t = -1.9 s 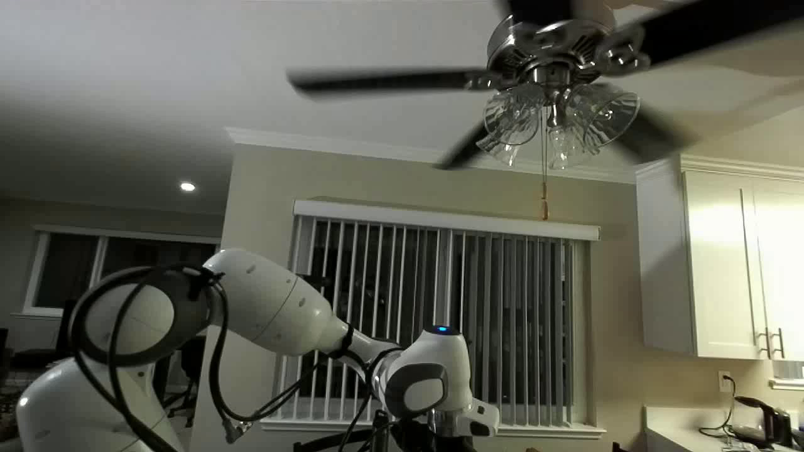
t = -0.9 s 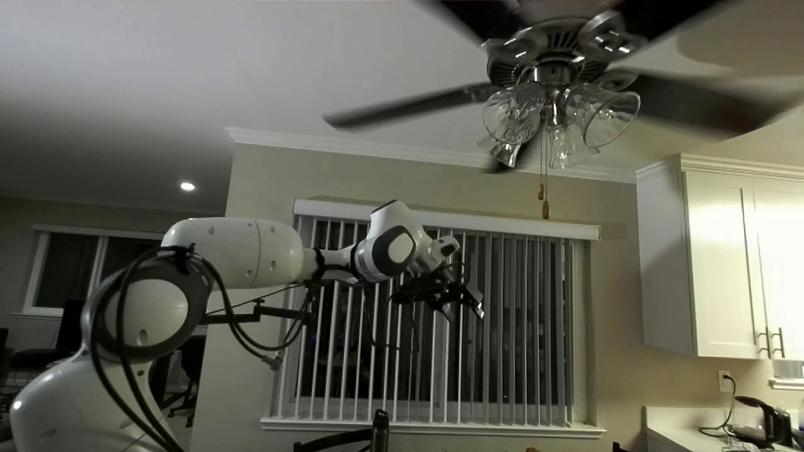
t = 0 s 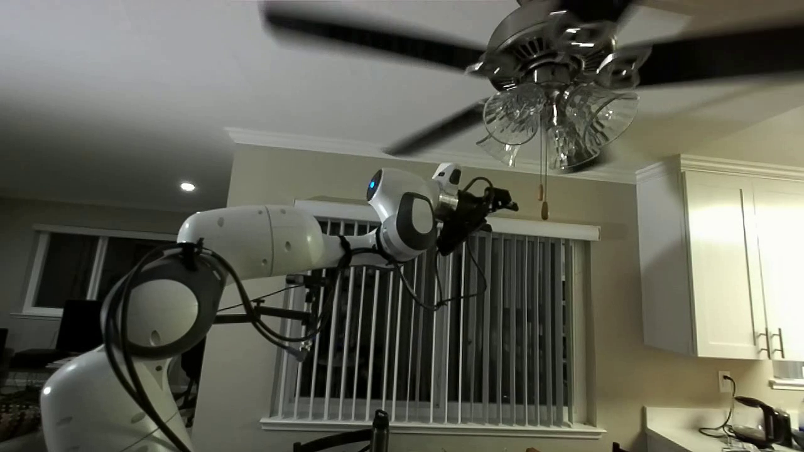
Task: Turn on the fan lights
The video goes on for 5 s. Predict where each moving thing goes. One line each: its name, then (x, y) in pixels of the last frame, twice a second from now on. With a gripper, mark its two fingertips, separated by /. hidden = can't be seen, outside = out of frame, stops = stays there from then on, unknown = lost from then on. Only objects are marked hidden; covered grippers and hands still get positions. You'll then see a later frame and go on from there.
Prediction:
gripper: (516, 209)/(492, 228) (522, 203)/(498, 223) (545, 210)/(519, 227) (556, 218)/(530, 230) (547, 222)/(520, 231) (548, 196)/(525, 204) (547, 197)/(536, 200) (545, 196)/(545, 196) (550, 209)/(549, 209) (557, 211)/(545, 215) (552, 210)/(540, 214)

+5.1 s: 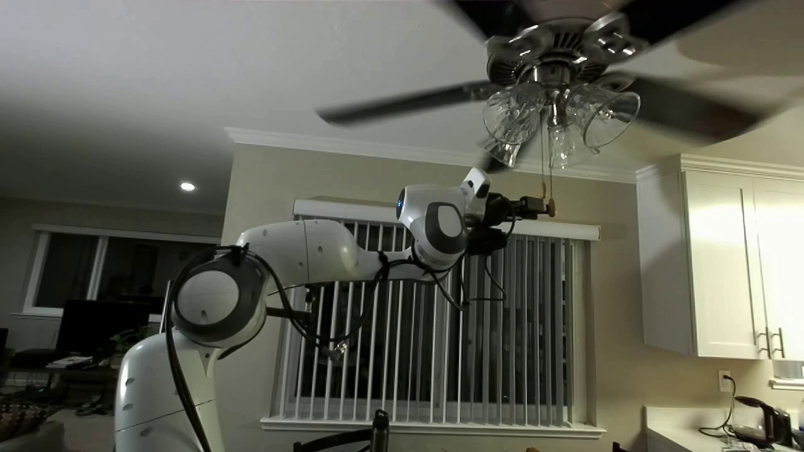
gripper: (552, 210)/(538, 215) (551, 211)/(527, 219) (552, 205)/(529, 215) (550, 202)/(527, 213) (562, 191)/(539, 204) (567, 198)/(554, 205) (572, 186)/(554, 198) (568, 174)/(547, 194) (552, 175)/(532, 198) (553, 200)/(532, 220) (560, 214)/(542, 229)

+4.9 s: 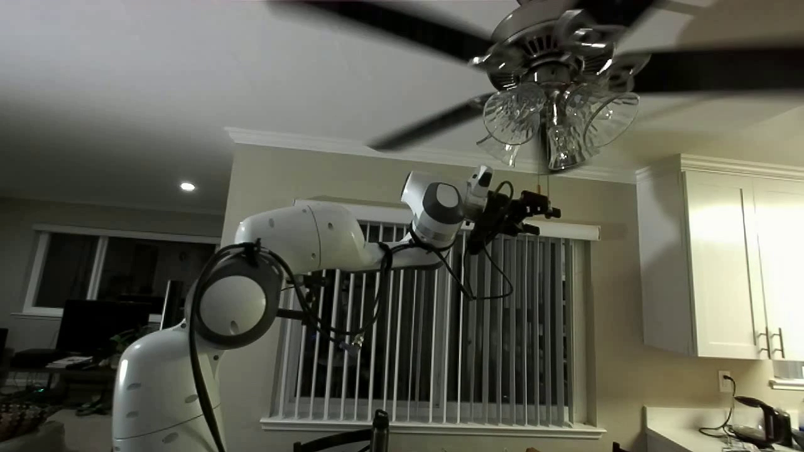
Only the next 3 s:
gripper: (560, 214)/(540, 230) (562, 211)/(553, 218) (571, 214)/(567, 218) (576, 216)/(571, 221) (575, 216)/(566, 224) (587, 240)/(567, 258) (595, 262)/(571, 283)

